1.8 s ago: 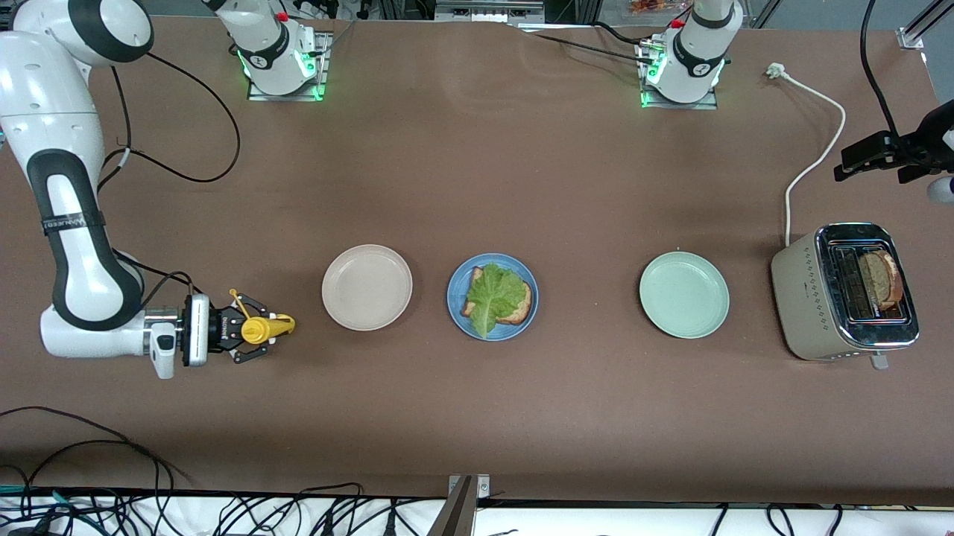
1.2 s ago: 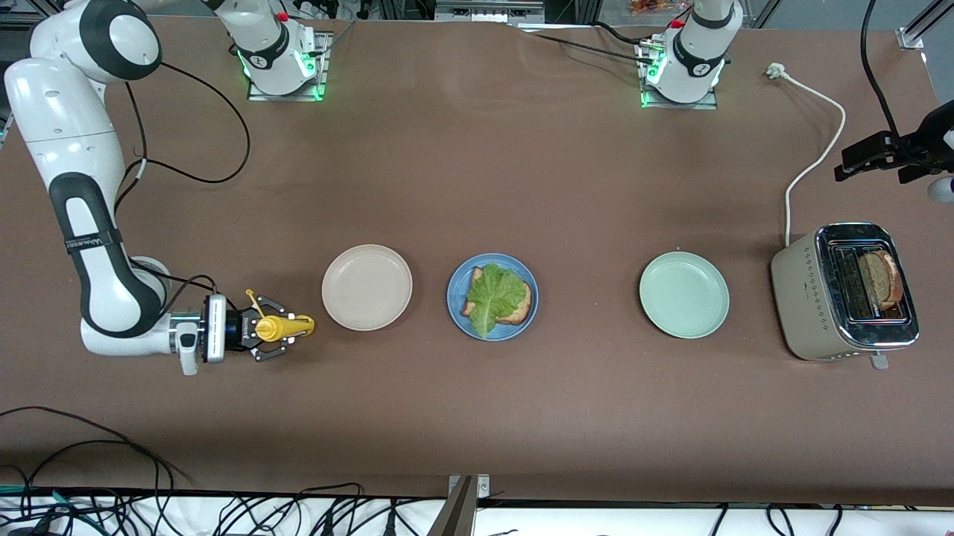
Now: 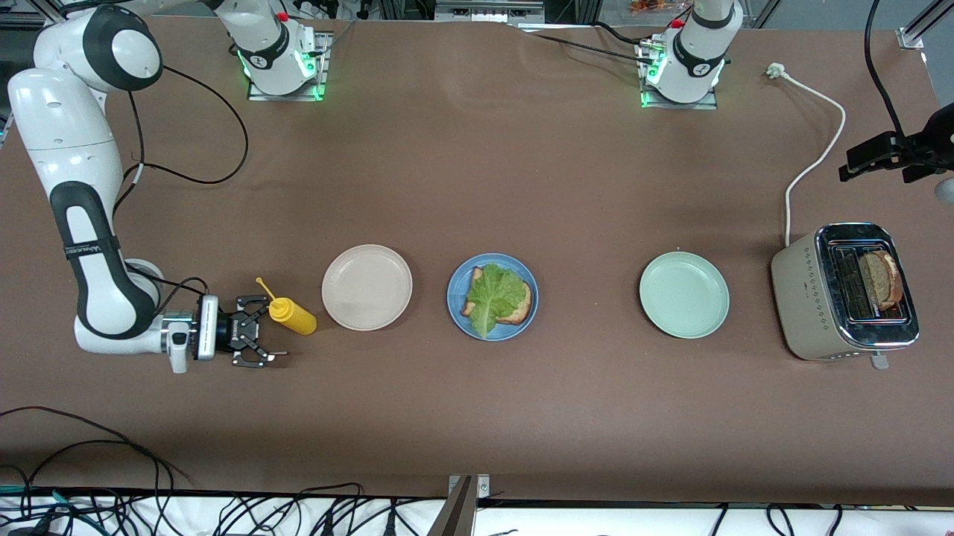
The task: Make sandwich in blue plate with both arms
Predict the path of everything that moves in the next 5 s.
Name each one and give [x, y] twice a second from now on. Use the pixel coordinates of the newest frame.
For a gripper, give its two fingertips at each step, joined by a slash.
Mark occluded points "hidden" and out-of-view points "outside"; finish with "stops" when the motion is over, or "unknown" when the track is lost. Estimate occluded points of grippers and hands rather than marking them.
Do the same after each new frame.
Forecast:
robot's left gripper: [843, 174]/[902, 176] [844, 174]/[903, 176] [852, 175]/[911, 175] [852, 175]/[911, 175] [851, 177]/[909, 177] [868, 184]/[928, 182] [928, 240]/outside [912, 281]/outside [875, 280]/[923, 280] [879, 275]/[895, 275] [910, 268]/[918, 268]
robot's right gripper: [288, 351]/[290, 311] [233, 343]/[235, 303] [178, 331]/[188, 288] [135, 296]/[170, 264] [106, 251]/[158, 242] [89, 225]/[145, 221] [34, 211]/[97, 209] [24, 204]/[87, 204] [15, 196]/[79, 196] [3, 190]/[70, 192] [28, 193]/[93, 194]

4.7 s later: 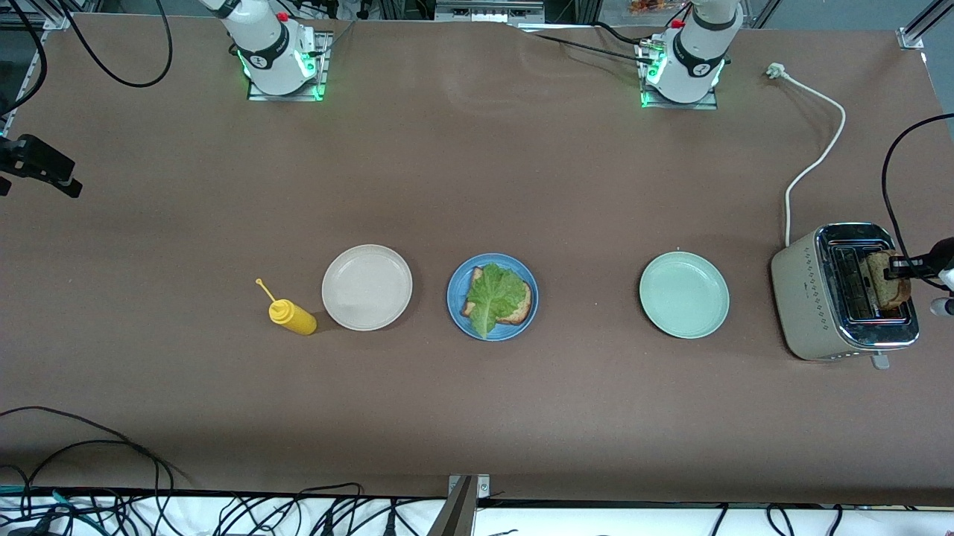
toasted bread slice: [884, 280] [866, 275] [848, 271] [746, 253] [618, 231] [541, 242] [494, 262] [484, 270] [497, 280] [501, 280] [505, 280]
robot's left gripper: [888, 274]/[896, 275] [923, 259]/[929, 259] [884, 246]/[890, 247] [762, 246]/[768, 247] [621, 216]/[626, 218] [548, 223]/[552, 225] [502, 252]/[505, 254] [503, 265]/[505, 267] [514, 275]/[518, 278] [516, 280]/[534, 293] [536, 291]/[558, 308]
robot's right gripper: [9, 190]/[75, 192] [30, 194]/[95, 195] stops

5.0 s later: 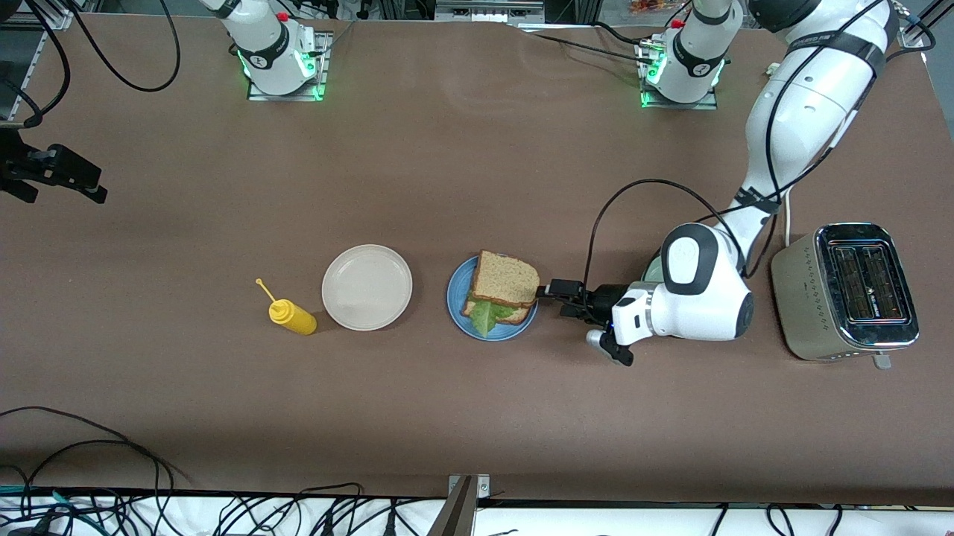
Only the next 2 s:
robot's left gripper: [538, 292]/[561, 309] [597, 295]/[629, 315] [692, 268]/[733, 288] [758, 238]/[816, 257] [794, 189]/[864, 203]

